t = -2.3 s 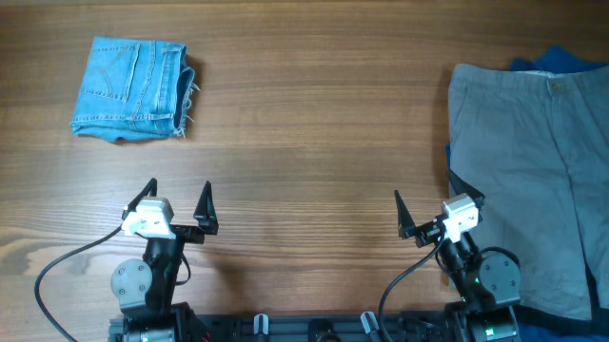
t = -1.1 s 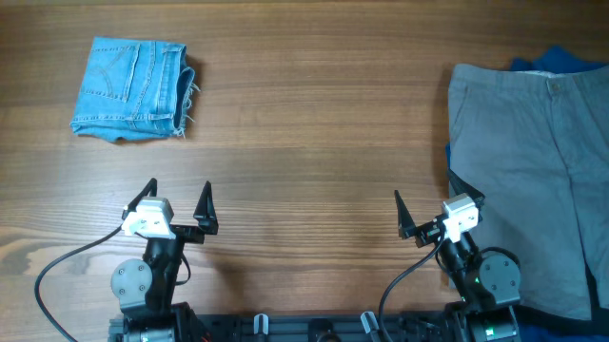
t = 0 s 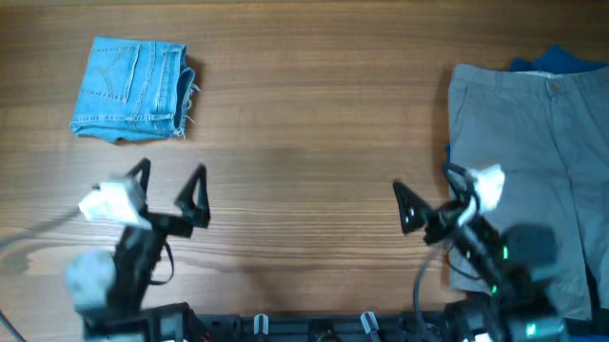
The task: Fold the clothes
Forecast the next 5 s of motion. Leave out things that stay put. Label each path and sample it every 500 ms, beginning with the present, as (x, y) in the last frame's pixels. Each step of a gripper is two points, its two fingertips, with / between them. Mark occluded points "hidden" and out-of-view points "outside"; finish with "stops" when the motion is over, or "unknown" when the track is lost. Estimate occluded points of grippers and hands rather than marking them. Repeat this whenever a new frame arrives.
grey shorts: (531, 188) (531, 188) (535, 190) (541, 194) (512, 149) (411, 180) (386, 176) (337, 158) (288, 143) stops
folded blue denim shorts: (132, 89) (132, 89) (132, 89) (132, 89) (132, 89) (132, 89) (132, 89) (125, 87) (118, 85) stops
robot's left gripper: (149, 162)/(200, 168) (152, 137)/(195, 120) (153, 139)/(195, 122) (154, 143)/(197, 126) (153, 140)/(195, 124) (96, 116)/(147, 100) (288, 109)/(288, 110) (293, 127)/(293, 127) (204, 107)/(212, 103) (233, 126)/(242, 125) (233, 97)/(242, 96)
robot's right gripper: (393, 187)/(438, 168) (405, 93)/(450, 101) (444, 114)/(474, 123) (510, 121)/(510, 122) (526, 54)/(527, 54) (268, 142)/(305, 113) (394, 86)/(434, 96) (394, 90)/(434, 101) (392, 107)/(426, 118) (409, 84)/(409, 85) (405, 66)/(414, 72)

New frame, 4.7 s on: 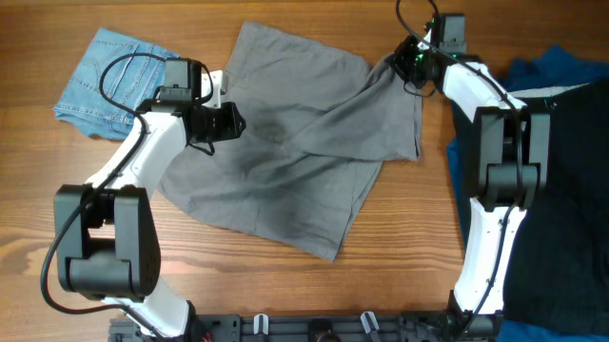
grey shorts: (285, 141) (286, 141) (265, 132) (260, 131) (333, 133) (332, 134) (324, 133) (324, 133) (287, 130) (280, 133) (281, 140)
robot's left gripper: (233, 126)/(244, 124) (238, 92)/(241, 92) (187, 103)/(187, 103) (181, 98)/(184, 96) (203, 105)/(211, 102) (252, 114)/(253, 114) (184, 112)/(186, 112) (248, 99)/(257, 100) (205, 104)/(207, 104) (197, 113)/(209, 108) (216, 119)/(243, 116)
robot's right gripper: (392, 54)/(393, 55) (397, 114)/(408, 119) (367, 165)/(380, 167) (361, 151)/(361, 151) (436, 118)/(436, 119) (434, 132)/(435, 132) (420, 126)/(446, 133) (409, 127)/(442, 133) (412, 136)/(438, 139) (378, 116)/(404, 123) (400, 100)/(439, 108)

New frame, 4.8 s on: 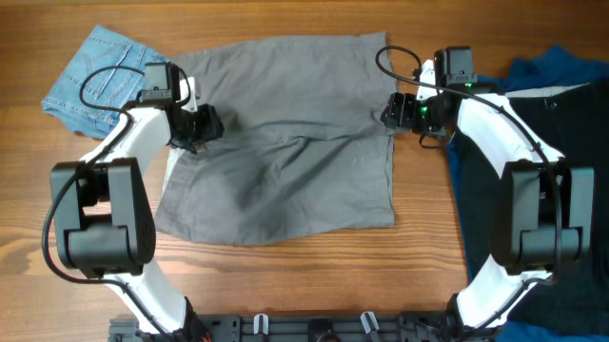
grey shorts: (280, 140) (282, 140) (282, 158) (282, 158) (280, 158) (279, 158) (286, 157) (300, 152) (314, 145) (322, 142) (319, 142)
robot's left gripper: (204, 132)/(222, 126) (303, 194)/(306, 195) (274, 284)/(274, 284) (275, 281)/(275, 281) (289, 236)/(297, 235) (219, 109)/(219, 109) (185, 105)/(185, 105) (189, 96)/(201, 91) (181, 96)/(205, 92) (187, 120)/(214, 117) (221, 145)/(221, 145)
robot's right gripper: (383, 115)/(414, 122) (408, 90)/(449, 100) (392, 77)/(429, 83) (373, 78)/(379, 79) (402, 65)/(425, 76) (379, 155)/(402, 161) (402, 158)/(403, 158) (423, 113)/(429, 115) (387, 82)/(387, 82) (417, 52)/(433, 58) (414, 159)/(432, 167)

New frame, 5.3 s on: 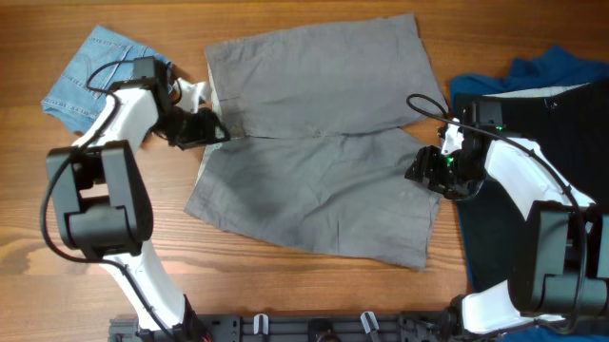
grey shorts: (318, 142) (318, 142) (307, 139) (294, 136) (294, 136) (294, 136) (296, 136) (295, 136) (295, 138) (293, 141) (290, 142)
robot's left gripper: (214, 140)/(228, 137) (225, 123)/(239, 121) (221, 106)/(222, 106) (176, 111)/(193, 105) (188, 140)/(189, 139) (170, 197)/(178, 190) (169, 231)/(182, 216) (172, 215)/(172, 215) (173, 218)/(173, 217) (160, 211)/(160, 211) (139, 208)/(139, 208)
robot's right gripper: (407, 174)/(429, 184) (407, 174)/(429, 184) (407, 174)/(428, 184) (410, 173)/(428, 181) (432, 159)/(436, 162) (408, 203)/(421, 209) (402, 209)/(415, 214) (395, 226)/(416, 235) (378, 251)/(400, 265) (415, 211)/(416, 212) (395, 82)/(396, 82)

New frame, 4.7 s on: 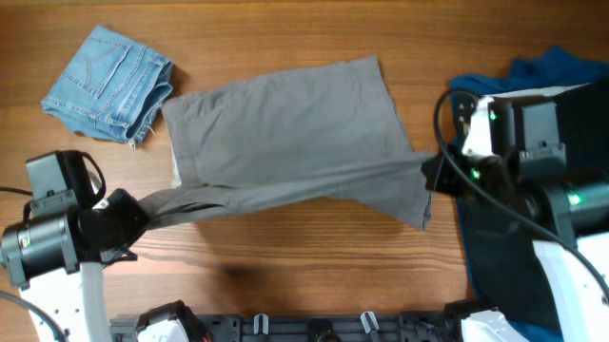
grey shorts: (290, 143) (290, 142) (290, 135) (290, 135) (290, 135) (294, 133) (297, 131) (289, 132) (294, 144) (299, 155) (300, 158)
robot's left gripper: (135, 224)/(135, 224) (141, 181)/(141, 181) (140, 149)/(168, 127) (138, 154)/(178, 134) (135, 162)/(170, 138) (135, 161)/(170, 137) (151, 160)/(181, 137) (185, 166)/(205, 156) (154, 189)/(173, 175) (139, 169)/(169, 148) (137, 149)/(169, 129)
robot's right gripper: (423, 170)/(424, 170) (376, 70)/(376, 70) (385, 63)/(426, 68) (393, 84)/(421, 85) (355, 57)/(378, 58) (378, 51)/(379, 52) (387, 75)/(404, 80) (386, 167)/(386, 168) (394, 142)/(430, 150) (410, 196)/(423, 199) (393, 85)/(409, 88)

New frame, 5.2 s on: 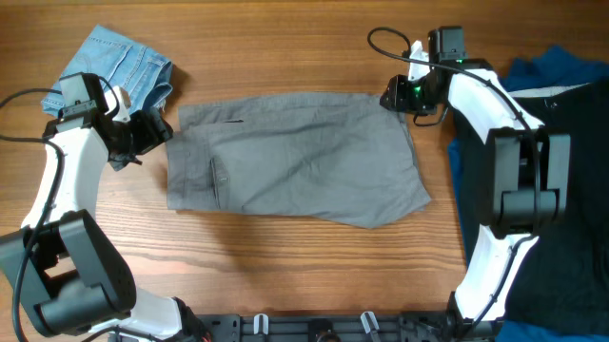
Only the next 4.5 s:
grey shorts: (300, 158) (304, 159) (304, 159) (304, 159) (304, 159) (306, 159) (308, 159) (314, 161) (321, 164) (329, 167)
robot's left gripper: (138, 149)/(171, 130) (151, 142)/(178, 129) (185, 134)/(185, 134) (183, 120)/(184, 120) (187, 120)/(187, 120) (187, 114)/(187, 114) (180, 121)/(197, 115) (208, 131)/(216, 129) (180, 156)/(217, 144) (232, 147)/(241, 143)
robot's right gripper: (383, 99)/(398, 102) (400, 97)/(401, 97) (403, 102)/(405, 102) (402, 91)/(416, 95) (400, 102)/(401, 103) (425, 92)/(425, 92) (422, 109)/(437, 114) (410, 199)/(412, 200) (399, 158)/(410, 161) (392, 168)/(400, 171)

